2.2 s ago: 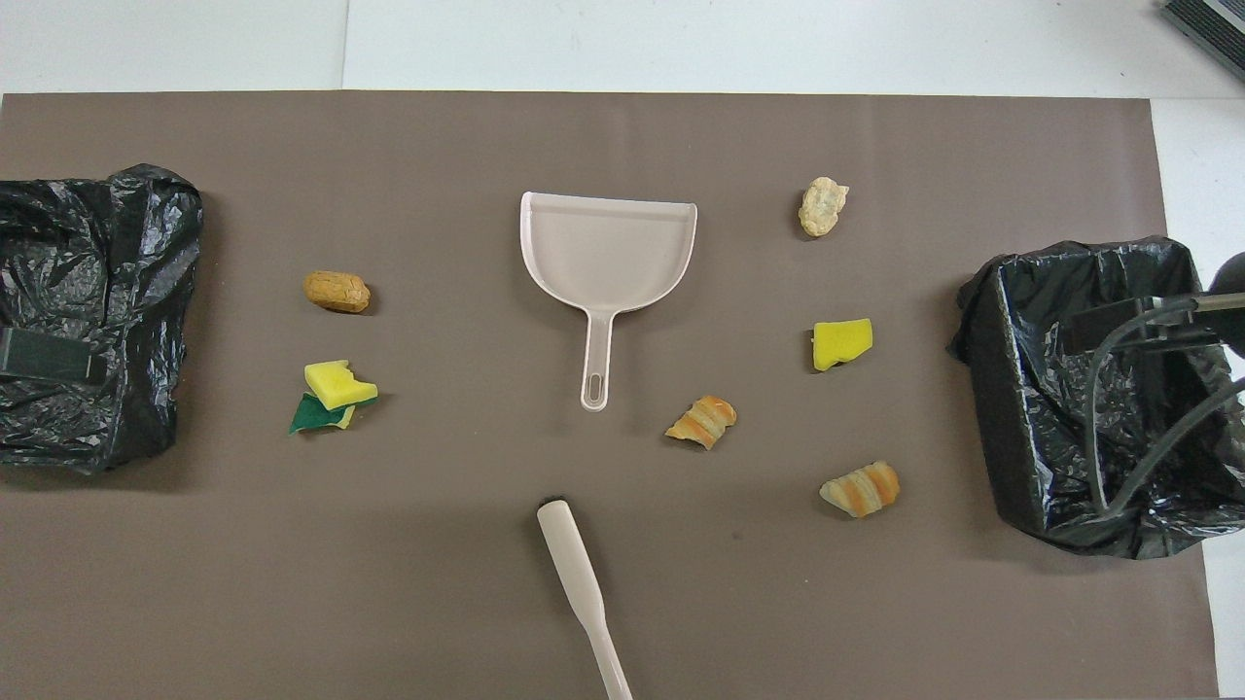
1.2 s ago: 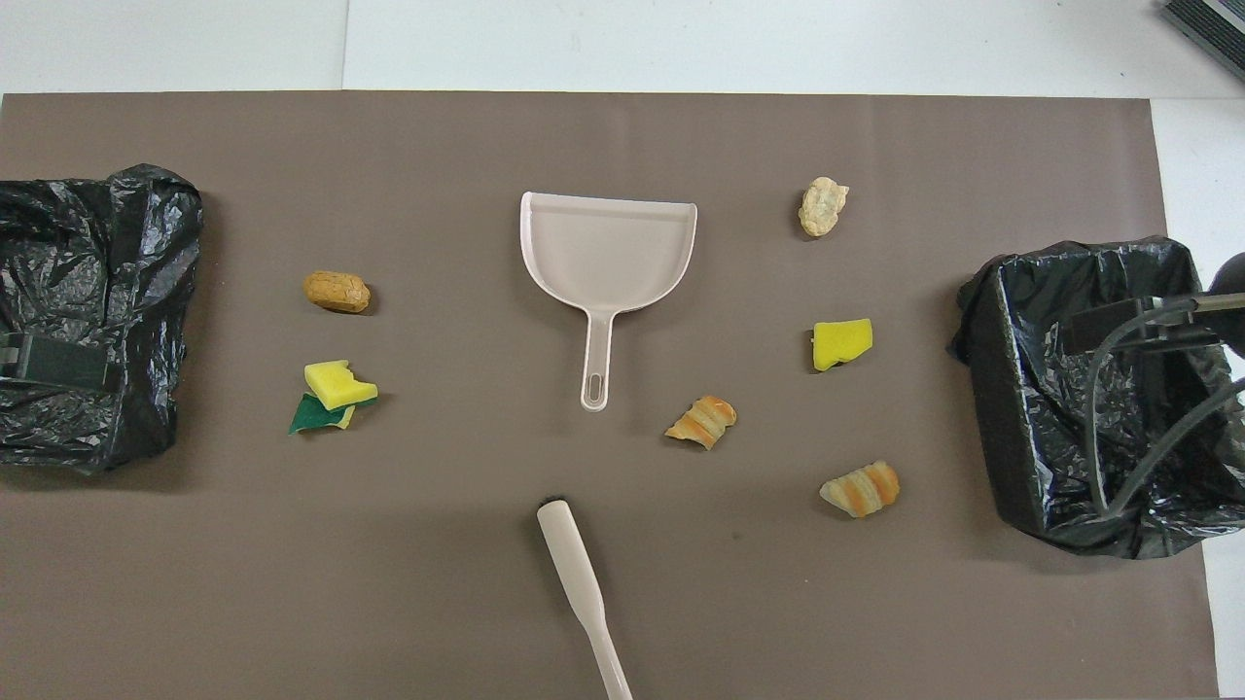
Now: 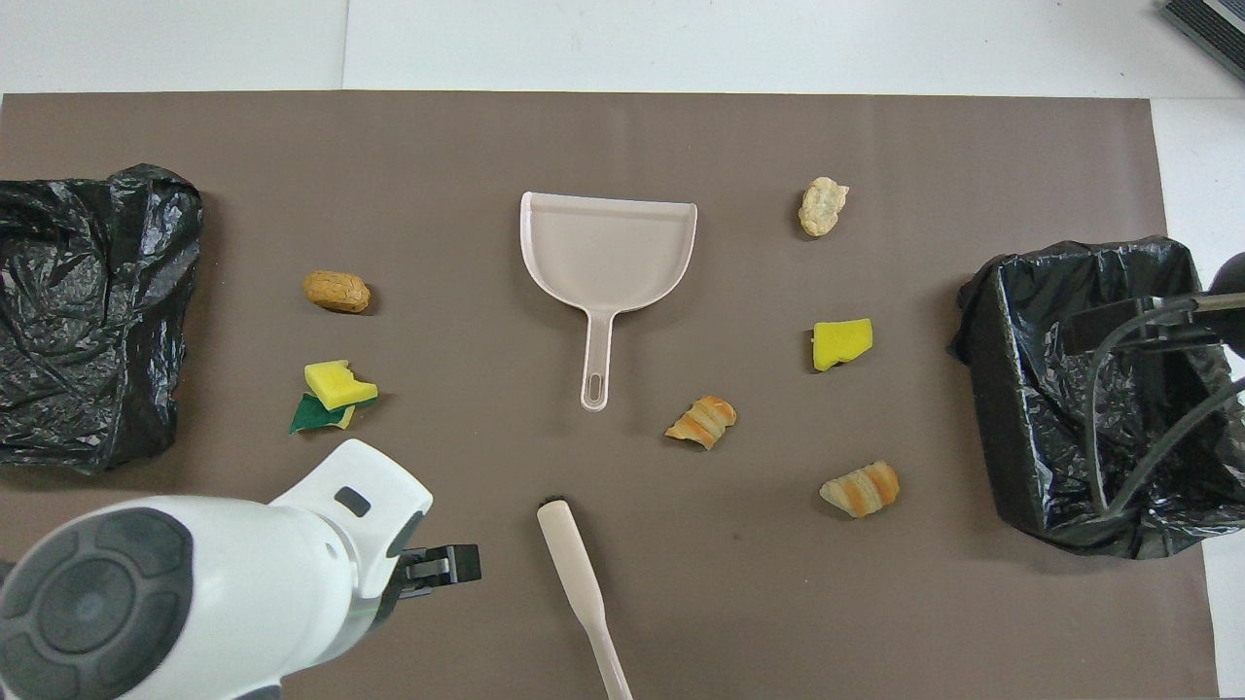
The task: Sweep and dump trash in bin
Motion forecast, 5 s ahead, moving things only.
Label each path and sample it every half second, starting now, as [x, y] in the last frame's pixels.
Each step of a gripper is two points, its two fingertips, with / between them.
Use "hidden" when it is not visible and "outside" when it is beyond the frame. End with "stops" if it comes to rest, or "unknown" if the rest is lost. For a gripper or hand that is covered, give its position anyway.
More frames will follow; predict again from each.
beige hand brush: [588, 609] [588, 609] [588, 609] [588, 609] [586, 609] [572, 602] [506, 558] [344, 475] [234, 423] [222, 422] [248, 446]
robot's left gripper: [452, 564]/[352, 583] [564, 584]/[476, 612] [645, 637]/[571, 669] [646, 666]/[576, 698] [632, 667]/[588, 689] [615, 651]/[596, 661] [554, 609]/[532, 617] [355, 534]/[330, 538] [224, 480]/[199, 482] [225, 483]/[201, 484] [251, 501]/[228, 504]
robot's right gripper: [1177, 336]/[1071, 341] [1177, 336]/[1072, 341] [1177, 336]/[1072, 341] [1178, 336]/[1072, 341] [1167, 339]/[1061, 346] [1111, 326]/[1011, 336] [972, 300]/[881, 309] [808, 289]/[725, 291] [658, 333]/[582, 327] [628, 338]/[561, 335] [627, 342]/[575, 341]

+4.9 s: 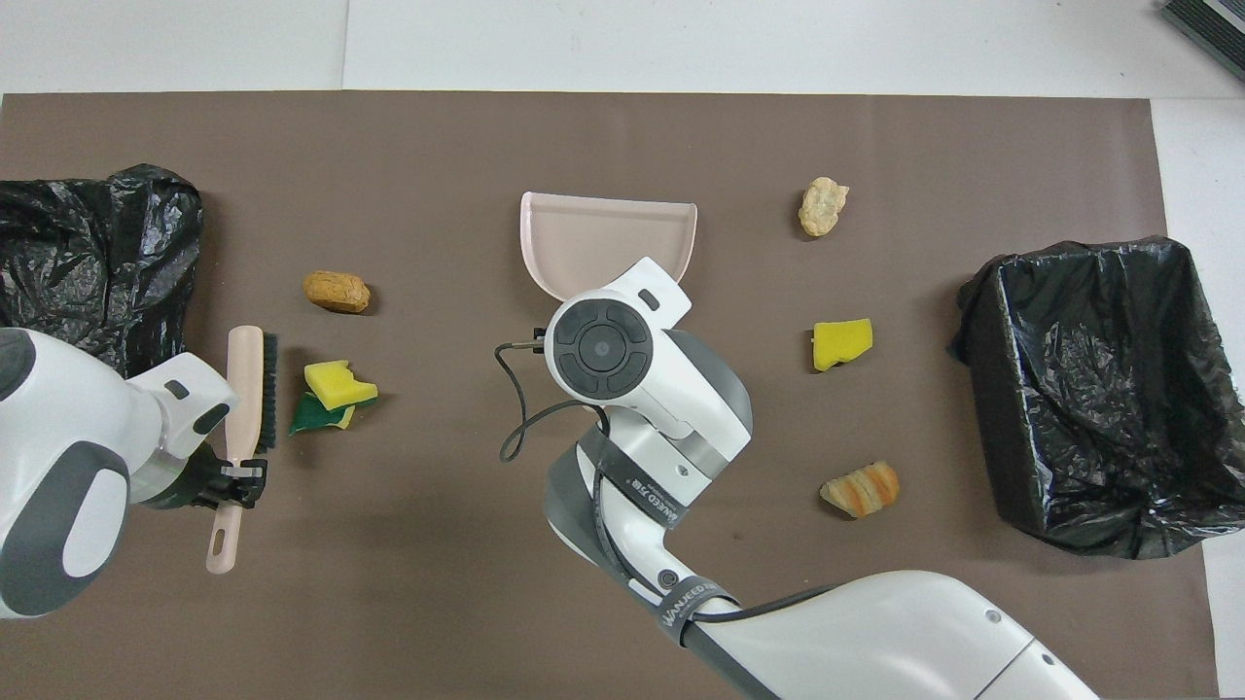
beige dustpan: [607, 268] [601, 263] [595, 256] [651, 269] [651, 330] [635, 351] [628, 354] stops
beige hand brush: [241, 439] [274, 448] [310, 450] [258, 397] [232, 362] [269, 382] [336, 418] [422, 439] [483, 436] [472, 409] [380, 375]
yellow-green sponge piece: [339, 383] [355, 377] [373, 371] [379, 375] [379, 375] [380, 375] [394, 375] [475, 387] [529, 383] [562, 383] [567, 386]
green-backed sponge piece: [323, 412] [341, 408] [363, 404] [368, 404] [368, 404] [369, 404] [386, 406] [468, 420] [518, 416] [536, 407] [530, 400]
robot's left gripper: [246, 496]/[223, 498] [277, 515]/[254, 518] [337, 512]/[315, 518] [278, 451]/[254, 457] [230, 416]/[206, 416] [264, 438]/[241, 436] [343, 471]/[321, 473] [442, 490]/[421, 494] [507, 486]/[487, 491] [546, 464]/[526, 470] [421, 428]/[400, 435]
robot's right gripper: [627, 340]/[572, 339] [618, 347]/[584, 346] [617, 342]/[593, 347] [737, 324]/[718, 341] [753, 346]/[745, 369] [729, 357]/[724, 380] [722, 360]/[717, 383] stops

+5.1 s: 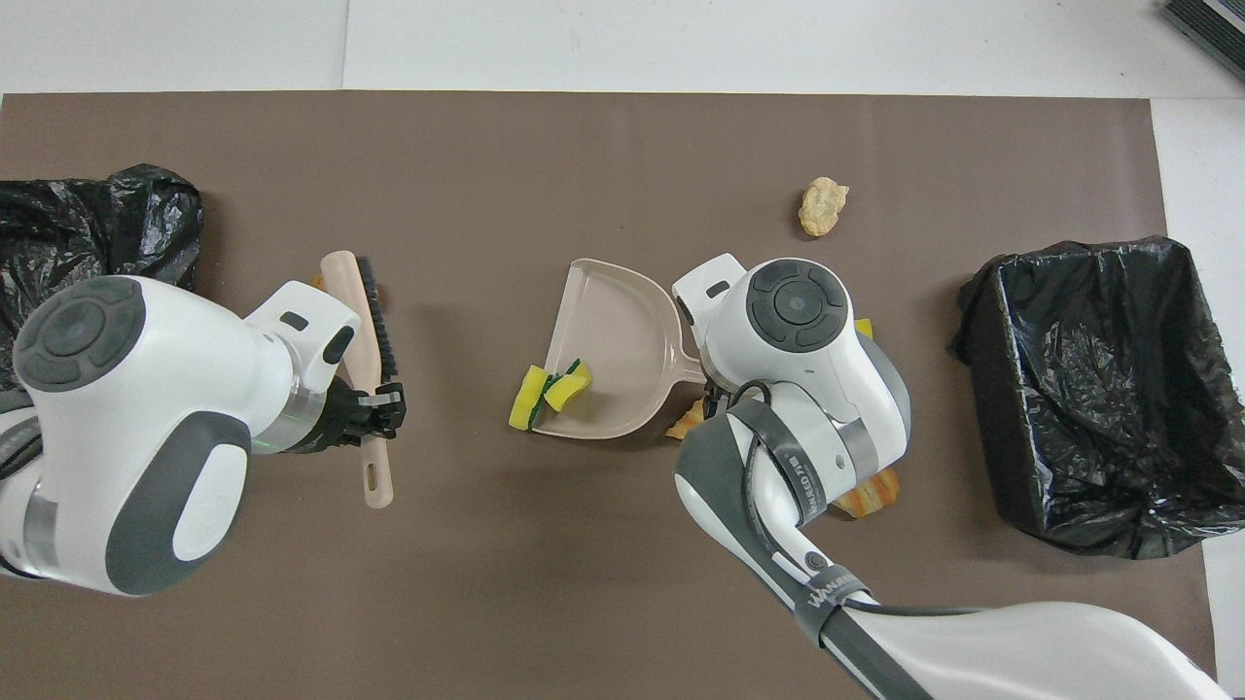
beige dustpan: [622, 354] [622, 354] [622, 354] [619, 356] [611, 360] [611, 360] [611, 360] [601, 378] [602, 384] [670, 354] [846, 311]
beige hand brush: [364, 369] [271, 345] [273, 336] [321, 351] [419, 392] [495, 431] [519, 435] [497, 421] [420, 399] [370, 413] [439, 453]
brown bread roll: [344, 292] [344, 292] [344, 292] [377, 300] [466, 323] [530, 336] [550, 326] [541, 343] [539, 352] [600, 320] [773, 276]
yellow-green sponge piece: [568, 387] [568, 387] [568, 387] [565, 389] [557, 393] [562, 395] [589, 378] [583, 393] [588, 397] [654, 365] [831, 323]
green-backed sponge piece: [529, 399] [529, 399] [529, 399] [526, 401] [521, 406] [529, 406] [557, 397] [553, 419] [559, 427] [624, 399] [799, 358]
robot's left gripper: [388, 426]/[366, 433] [264, 403]/[239, 404] [276, 389]/[253, 390] [321, 393]/[300, 394] [438, 443]/[417, 446] [513, 481]/[492, 484] [548, 486]/[527, 489] [520, 487]/[498, 488] [427, 453]/[403, 452] [359, 482]/[333, 482] [421, 504]/[397, 504]
robot's right gripper: [717, 362]/[713, 385] [717, 362]/[713, 385] [717, 362]/[713, 385] [717, 363]/[712, 385] [706, 369]/[701, 392] [705, 369]/[701, 391] [704, 371]/[699, 393] [689, 381]/[686, 404] [701, 364]/[703, 388] [769, 329]/[772, 354] [966, 274]/[968, 301]

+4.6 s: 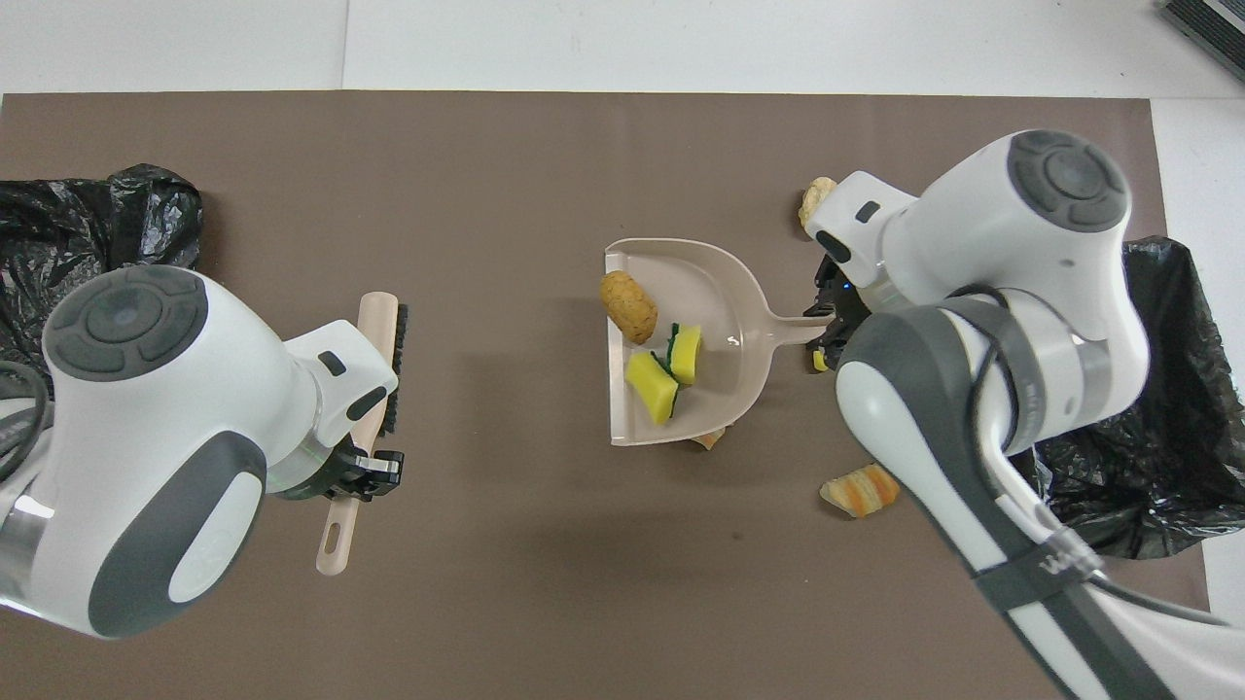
beige dustpan: [700, 340] [906, 299] [1093, 323] [1153, 351] [1204, 379] [1203, 364] [1085, 319] [939, 268] [773, 254] [634, 258] [592, 264]
beige hand brush: [364, 424] [469, 465] [557, 509] [571, 523] [580, 535] stops
brown bread roll: [628, 305] [832, 264] [1012, 288] [1032, 336] [1041, 385] [1043, 391] [1043, 391] hidden [1043, 391] stops
yellow-green sponge piece: [683, 352] [892, 311] [1081, 335] [1098, 375] [1102, 417] [1098, 426] [1097, 424] hidden [1097, 424] stops
green-backed sponge piece: [652, 387] [859, 346] [1046, 372] [1076, 410] [1095, 450] [1096, 458] [1095, 457] hidden [1095, 457] stops
robot's left gripper: [365, 488]/[339, 487] [471, 520]/[447, 519] [571, 564]/[550, 566] [591, 594]/[570, 596] [593, 587]/[572, 588] [598, 582]/[561, 584] [582, 529]/[506, 541] [443, 434]/[361, 449] [298, 419]/[211, 422] [203, 413]/[103, 410] [178, 407]/[71, 402]
robot's right gripper: [815, 316]/[817, 342] [1026, 272]/[1030, 299] [1243, 291]/outside outside outside outside outside [1042, 333]/[1019, 353] [826, 337]/[800, 345] [654, 339]/[629, 341] [604, 328]/[557, 327]

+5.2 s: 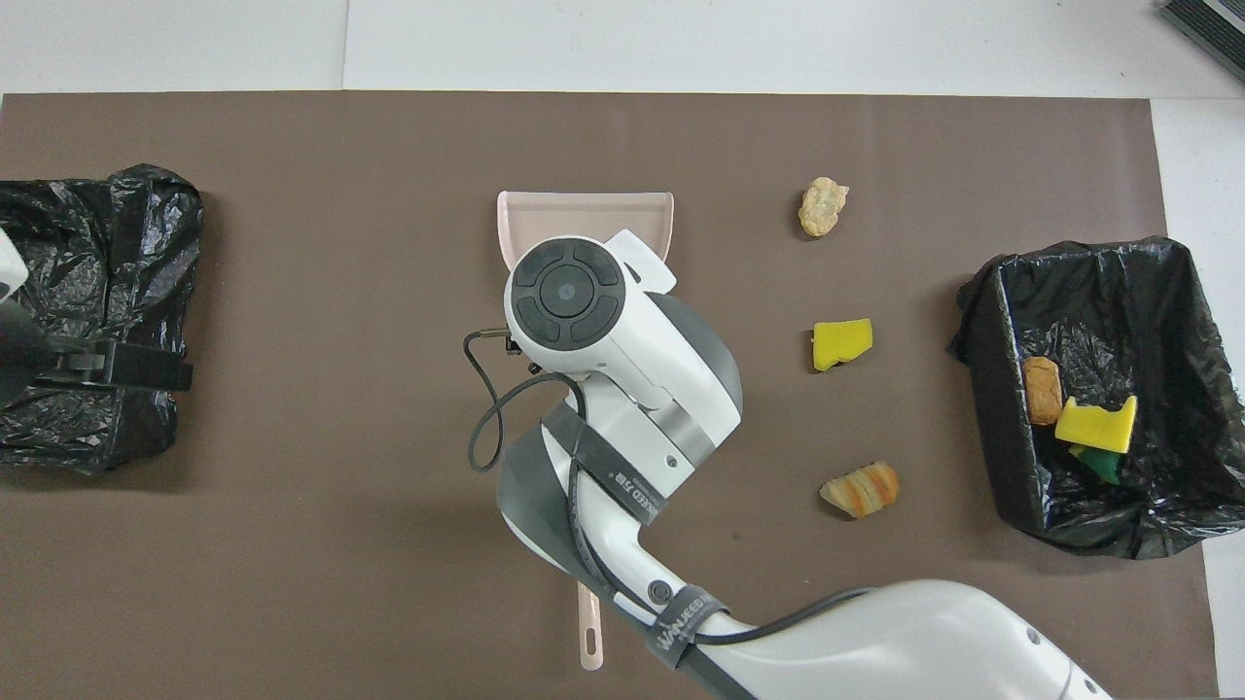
beige dustpan: [586, 266] [586, 266] [586, 266] [586, 266] [586, 266] [586, 266] [586, 268] [559, 279] [471, 308] [426, 407] [468, 446]
beige hand brush: [584, 539] [584, 539] [584, 539] [584, 539] [583, 538] [658, 506] [744, 457] [831, 375] [860, 269] [844, 237] [780, 309]
pale croissant piece: [823, 206] [823, 206] [823, 206] [823, 206] [823, 206] [823, 206] [823, 206] [823, 206] [823, 206] [816, 211] [772, 246]
robot's left gripper: [181, 375]/[74, 371] [268, 312]/[168, 314] [391, 252]/[298, 258] [540, 288]/[459, 288] [583, 305]/[507, 306] [611, 349]/[539, 347] [593, 354]/[558, 353] [533, 365]/[509, 358] [365, 380]/[346, 361] [300, 476]/[289, 452] [346, 497]/[339, 472]
robot's right gripper: [622, 348]/[545, 347] [639, 492]/[557, 496] [644, 571]/[566, 572] [615, 584]/[560, 589] [597, 583]/[577, 584] [670, 557]/[649, 558] [751, 511]/[730, 511] [863, 416]/[842, 421] [891, 297]/[872, 306] [883, 265]/[867, 276] [813, 343]/[797, 354]

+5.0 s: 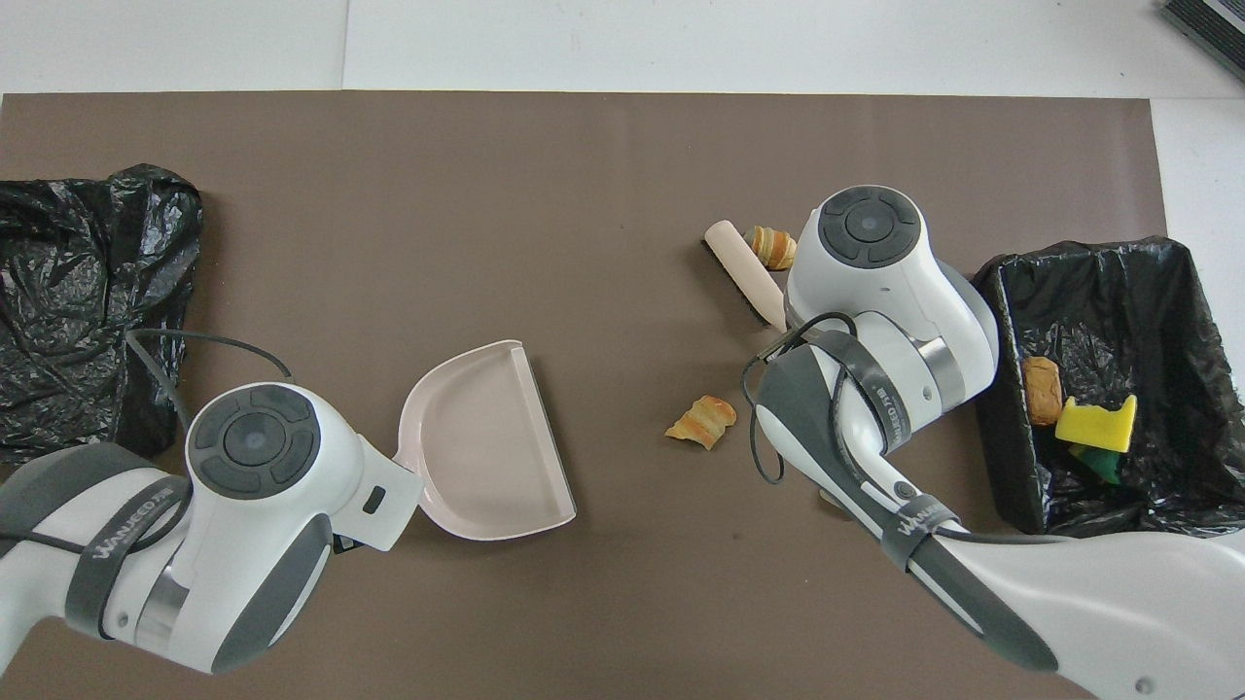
beige dustpan: [469, 447] [489, 442] [508, 434] [510, 431] [510, 430] [510, 430] [510, 430] [522, 416] stops
beige hand brush: [778, 311] [821, 251] [792, 302] [781, 342] [839, 339] [912, 371] [851, 391] [756, 421] [776, 432] hidden hidden
pale croissant piece: [770, 247] [768, 249] [731, 287] [678, 337] [644, 366] [640, 369] [640, 369] [639, 370] [626, 371] stops
yellow sponge piece: hidden [840, 342] hidden hidden [840, 342] [840, 342] [788, 352] [697, 372] [683, 383] stops
robot's left gripper: [347, 497]/[340, 472] [375, 492]/[368, 468] [400, 492]/[391, 468] [400, 492]/[391, 468] [401, 492]/[391, 468] [402, 492]/[392, 468] [403, 493]/[393, 469] [415, 480]/[405, 457] stops
robot's right gripper: [814, 342]/[798, 353] [856, 283]/[839, 294] [834, 322]/[819, 335] [762, 393]/[749, 405] [860, 380]/[844, 390] [952, 405]/[935, 411] [883, 428]/[864, 432] [772, 461]/[754, 463] [805, 476]/[784, 477] [866, 574]/[842, 566] [881, 640]/[860, 628]

